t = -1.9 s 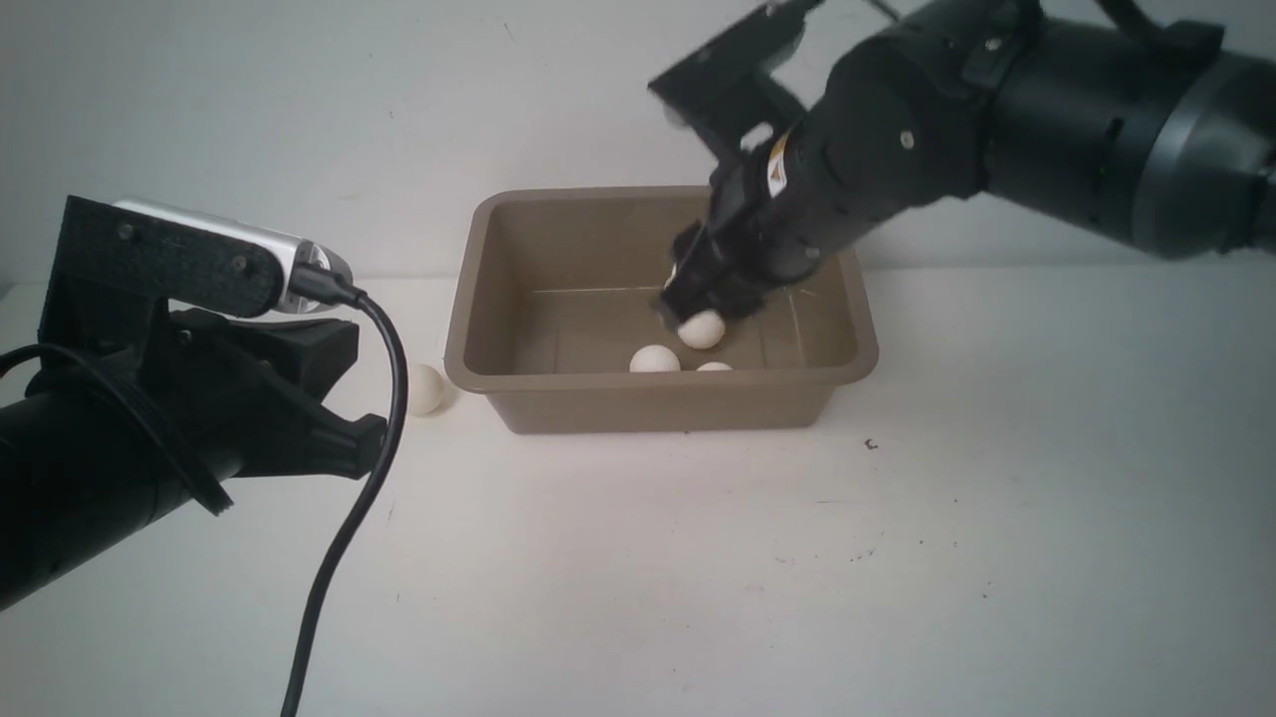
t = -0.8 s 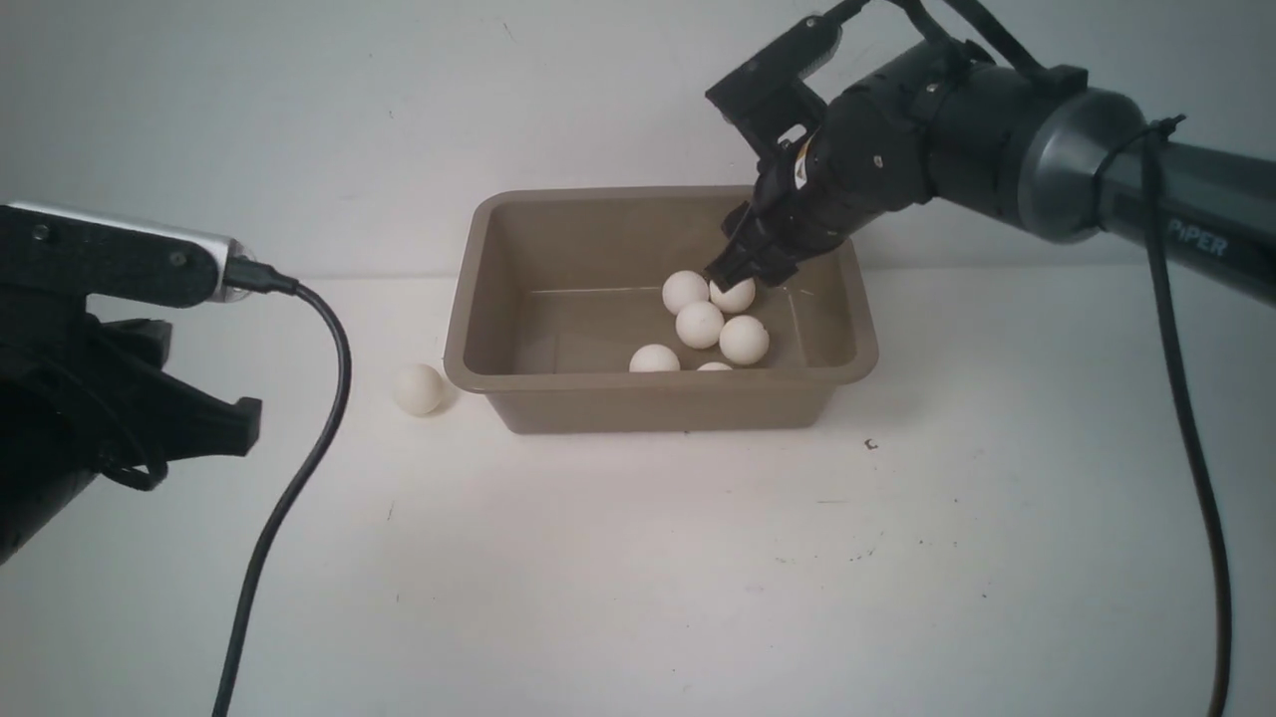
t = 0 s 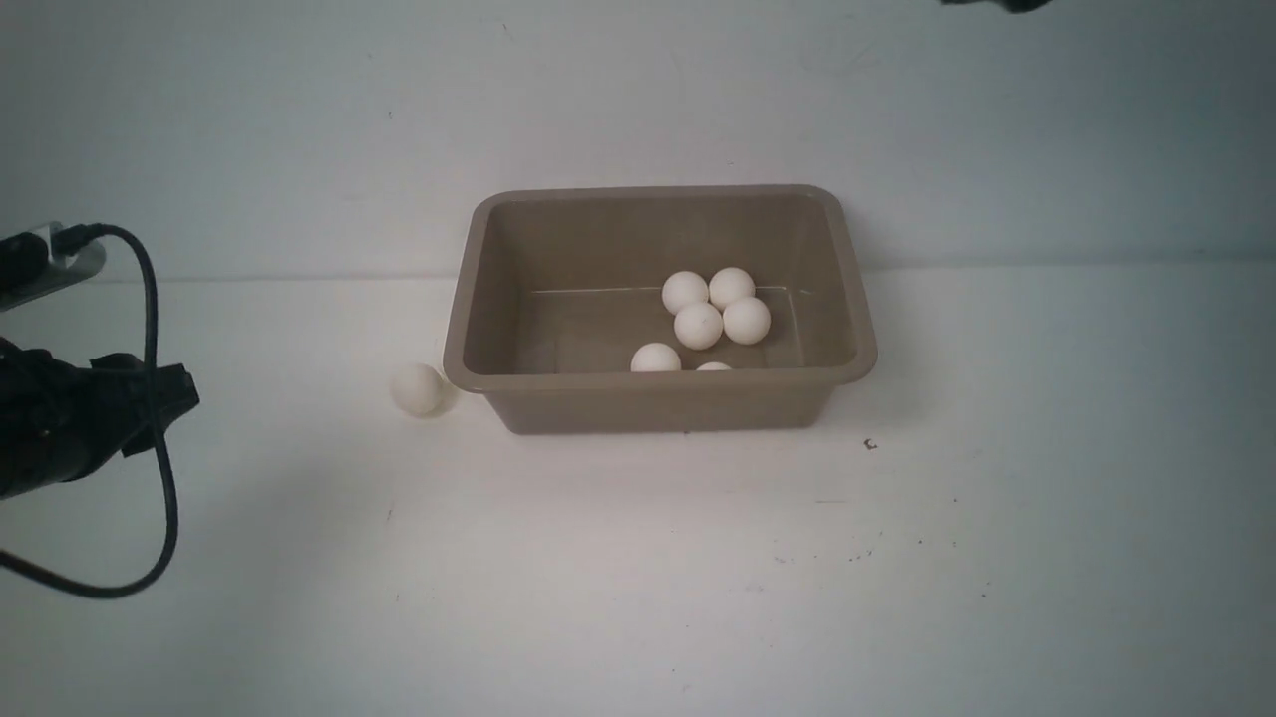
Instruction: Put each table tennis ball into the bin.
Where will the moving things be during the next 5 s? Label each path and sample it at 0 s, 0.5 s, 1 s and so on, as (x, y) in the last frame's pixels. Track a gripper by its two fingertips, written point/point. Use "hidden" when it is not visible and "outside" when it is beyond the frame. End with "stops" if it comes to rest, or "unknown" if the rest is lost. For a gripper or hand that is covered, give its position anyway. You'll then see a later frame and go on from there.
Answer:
white table tennis ball: (417, 388) (417, 388) (417, 388) (417, 388) (425, 390) (423, 390) hidden hidden (459, 225) (538, 307) (542, 339)
robot's left gripper: (150, 397)/(186, 385) (277, 323)/(308, 318) (333, 354)/(364, 354) (355, 365)/(405, 364) (389, 376)/(439, 383) (385, 395)/(435, 402) (400, 380)/(449, 384) (403, 372)/(441, 375) (349, 238)/(391, 240) (524, 281)/(562, 291) (529, 308)/(575, 321)
robot's right gripper: outside (1263, 4)/outside outside outside outside outside outside outside outside outside outside

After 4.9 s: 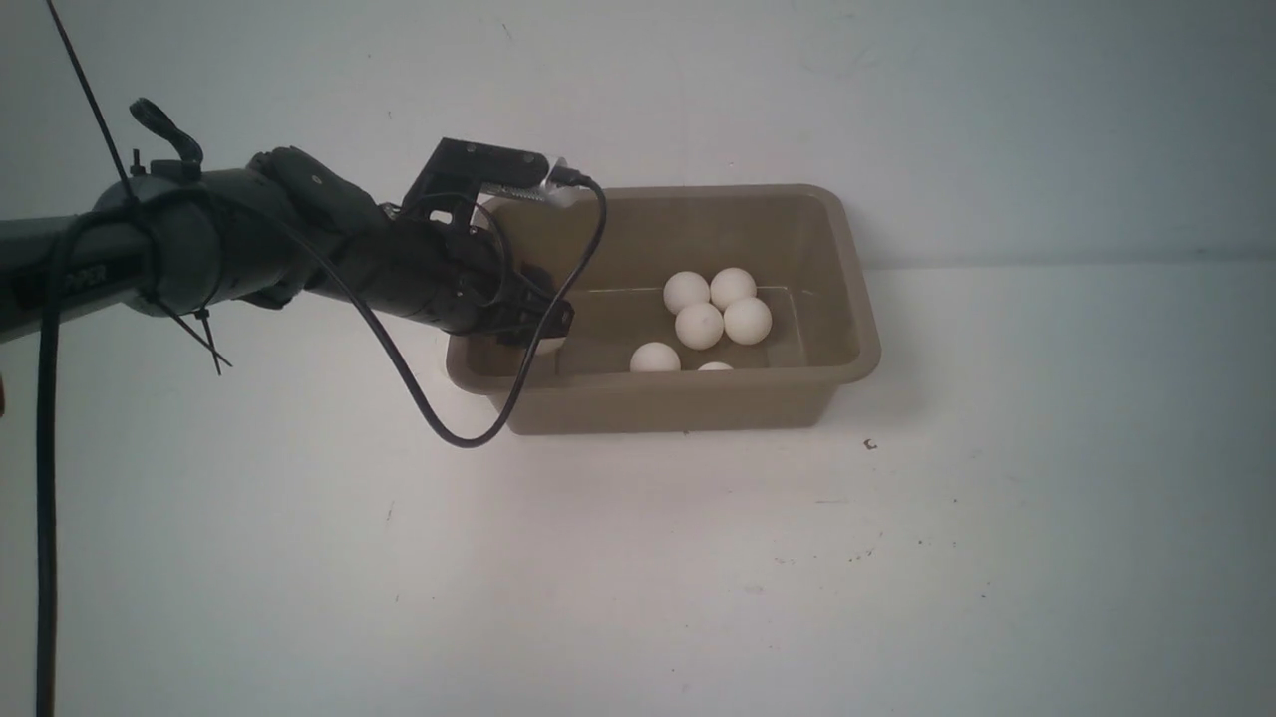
white table tennis ball: (544, 331) (532, 370) (537, 356) (541, 346) (545, 353) (550, 357) (555, 355) stops
robot's left gripper: (532, 308)/(571, 319) (445, 176)/(501, 194) (321, 246)/(368, 244) (355, 326)/(399, 324) (424, 327)/(466, 328) (441, 358)/(483, 359) (440, 352)/(482, 354) (436, 347)/(479, 349) (442, 340)/(484, 341) (454, 353)/(493, 351) (400, 324)/(436, 322)

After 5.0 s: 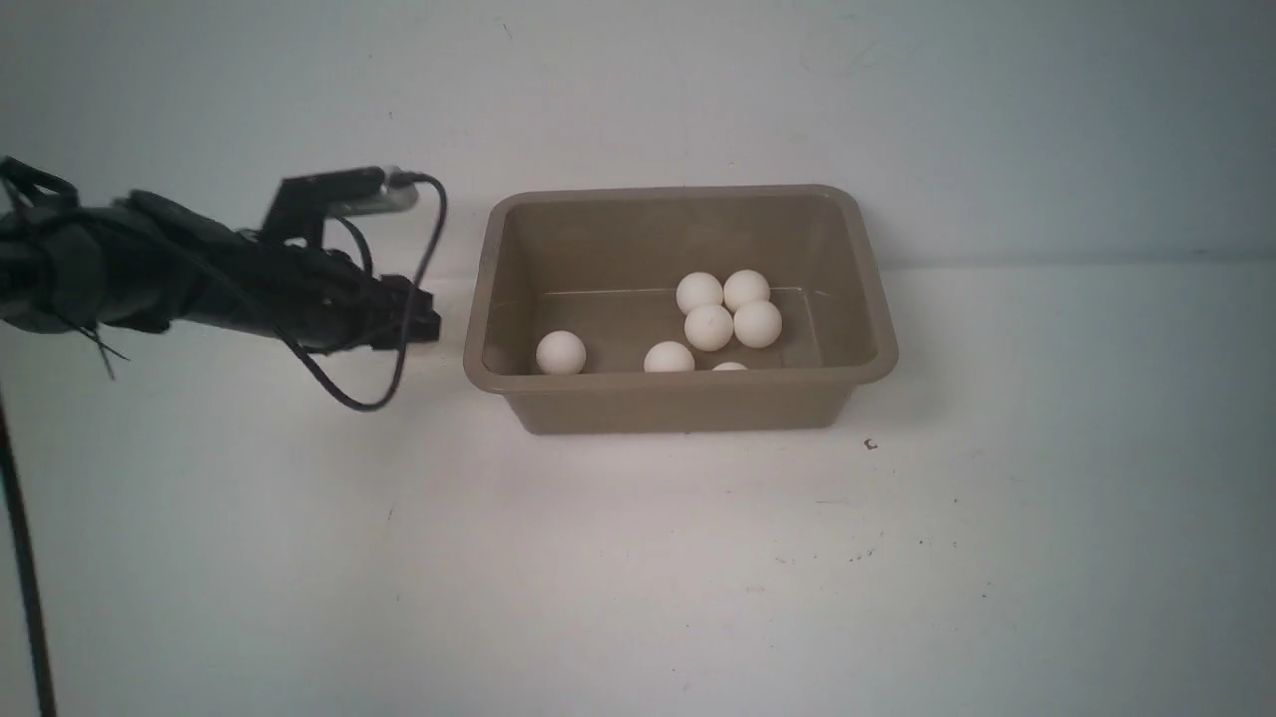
white table tennis ball: (419, 331) (532, 257) hidden hidden hidden (622, 390) stops
robot's left gripper: (400, 324)/(436, 322) (512, 235)/(551, 246) (578, 344)/(613, 357) (551, 266)/(601, 283) (275, 150)/(324, 148) (341, 261)/(379, 255) (380, 268)/(415, 269) (421, 312)/(430, 346) (433, 284)/(446, 318) (439, 282)/(453, 314) (463, 284)/(477, 316)

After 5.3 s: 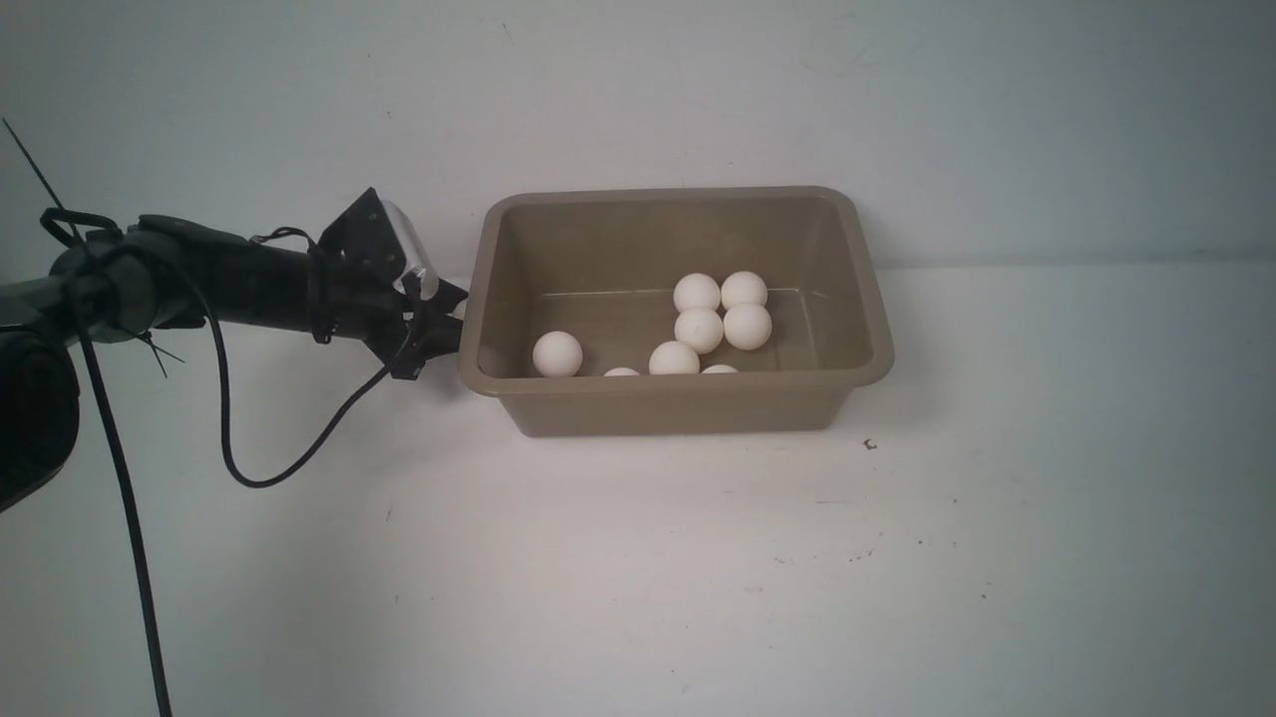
white table tennis ball: (473, 315) (450, 295) (428, 276) (486, 214) (584, 271) (609, 328) (611, 344) stops
robot's left gripper: (470, 303)/(484, 334) (456, 275)/(476, 301) (426, 267)/(448, 289) (476, 172)/(491, 198) (593, 259)/(611, 288) (602, 309)/(620, 337) (598, 204)/(619, 228) outside (285, 266)/(285, 266) (286, 420)/(286, 420) (254, 410)/(254, 410)
robot's right gripper: outside outside outside outside outside outside outside outside outside outside (1221, 463)/(1221, 463)

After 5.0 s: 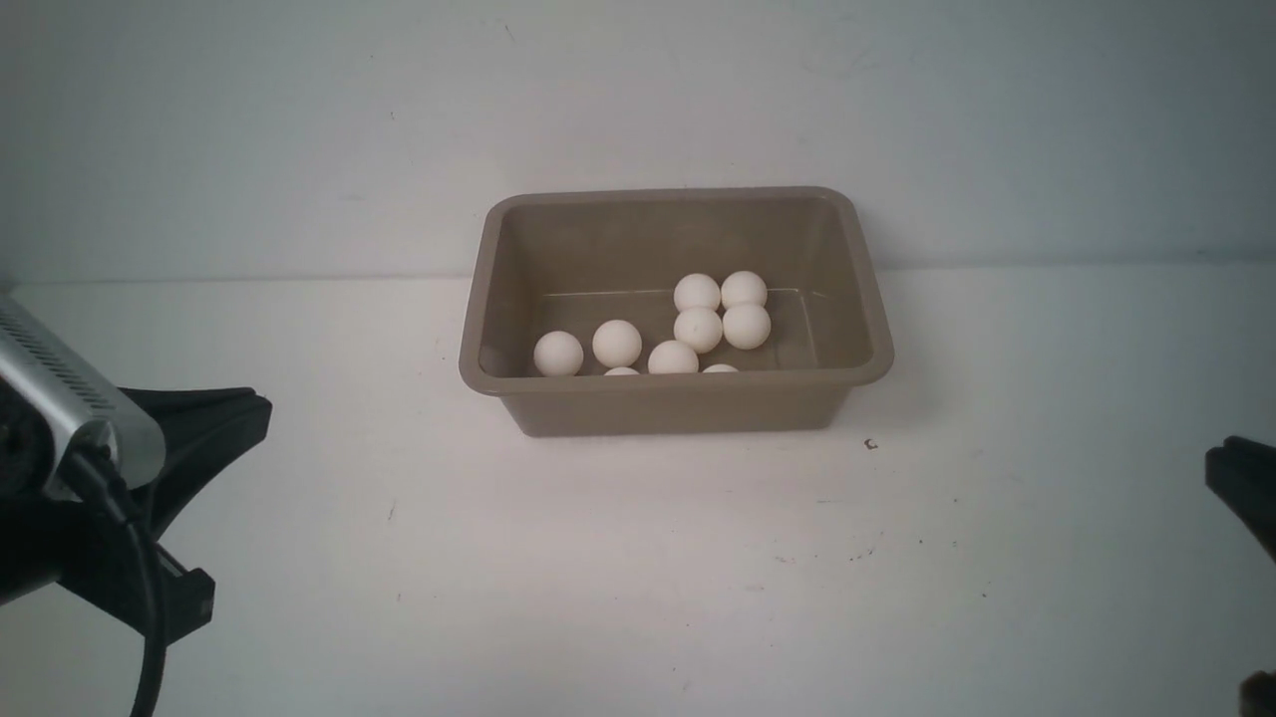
robot's left gripper: (254, 410)/(254, 410) (277, 430)/(277, 430) (183, 421)/(183, 421) outside outside outside outside (5, 680)/(5, 680) outside stops
robot's right gripper: (1224, 461)/(1224, 461) (1234, 450)/(1234, 450) (1234, 449)/(1234, 449) (1234, 449)/(1234, 449) (1234, 449)/(1234, 449) (1234, 449)/(1234, 449) (1234, 449)/(1234, 449) (1234, 449)/(1234, 449) (1234, 449)/(1234, 449) (1234, 449)/(1234, 449) outside

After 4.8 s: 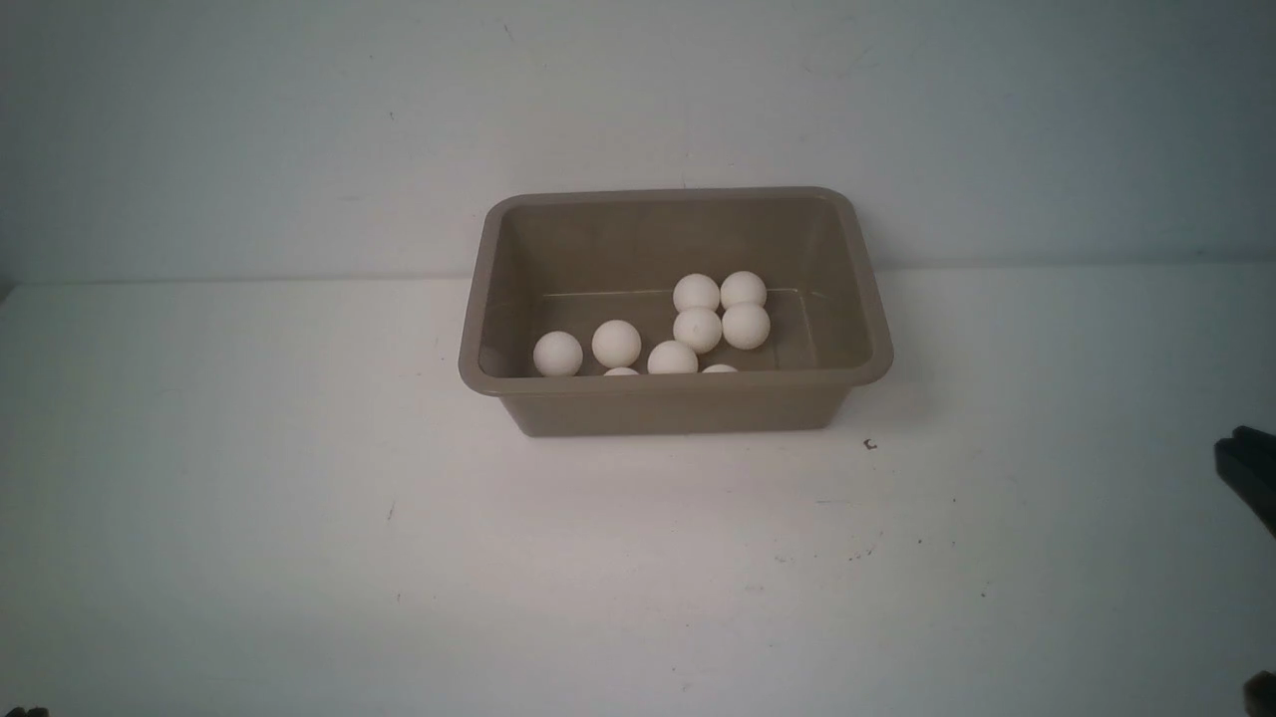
robot's right gripper: (1234, 449)/(1234, 449) outside outside outside outside outside outside outside outside outside outside

